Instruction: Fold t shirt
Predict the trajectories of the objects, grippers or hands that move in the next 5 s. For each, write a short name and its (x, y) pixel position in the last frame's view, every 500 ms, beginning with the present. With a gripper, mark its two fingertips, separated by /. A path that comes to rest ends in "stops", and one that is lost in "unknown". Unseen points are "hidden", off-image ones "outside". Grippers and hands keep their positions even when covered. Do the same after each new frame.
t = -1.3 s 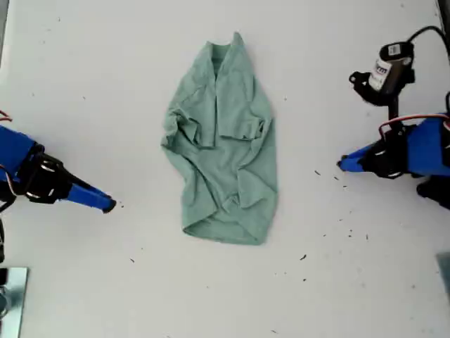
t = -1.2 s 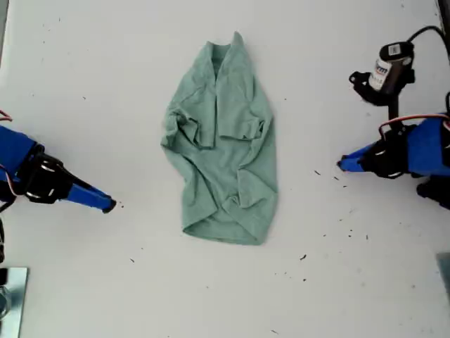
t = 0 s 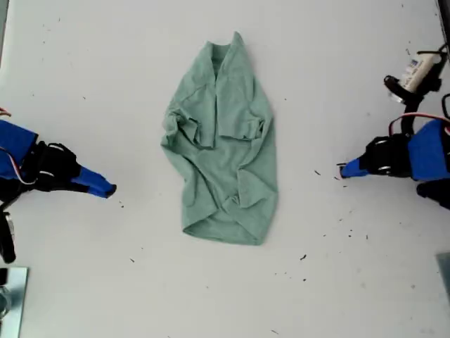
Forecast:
green t-shirt: (223, 146) (223, 146) (223, 146) (223, 146) (223, 146) (223, 144) (224, 142) (224, 139) (225, 116) (219, 119) (217, 122)
robot's left gripper: (109, 194)/(109, 194) (90, 203)/(90, 203) (111, 220)/(119, 222) (164, 208)/(181, 216) (179, 209)/(198, 218) (191, 214)/(191, 214) (194, 263)/(195, 263) (214, 158)/(214, 158) (207, 98)/(231, 98) (146, 64)/(159, 59) (121, 151)/(122, 151)
robot's right gripper: (350, 172)/(348, 171) (362, 183)/(360, 183) (330, 201)/(306, 204) (302, 201)/(268, 209) (283, 204)/(254, 211) (269, 214)/(268, 215) (263, 239)/(262, 240) (251, 144)/(250, 145) (259, 86)/(237, 86) (326, 75)/(312, 70) (349, 157)/(347, 156)

